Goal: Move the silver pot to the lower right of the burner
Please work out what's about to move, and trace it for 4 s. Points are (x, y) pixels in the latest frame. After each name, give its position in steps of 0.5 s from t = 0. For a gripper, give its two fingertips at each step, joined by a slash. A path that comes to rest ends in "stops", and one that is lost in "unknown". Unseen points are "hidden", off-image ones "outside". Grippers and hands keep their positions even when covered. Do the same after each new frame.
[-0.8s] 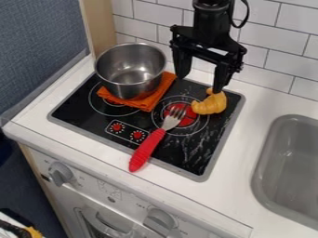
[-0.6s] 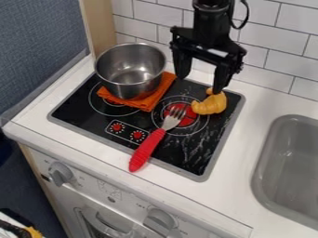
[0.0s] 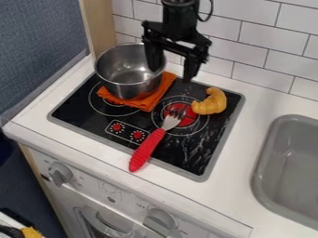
silver pot: (130, 71) (130, 71) (132, 70) (134, 69) (166, 63) (193, 85) (211, 127) (207, 130) (204, 133)
black robot gripper: (154, 71)/(186, 82) (146, 71)/(176, 83) (153, 80)/(169, 87) (157, 82)/(164, 87) (189, 79)/(195, 83) (216, 107)/(223, 112) (234, 157)/(241, 163) (225, 153)/(240, 166) (217, 149)/(239, 169)

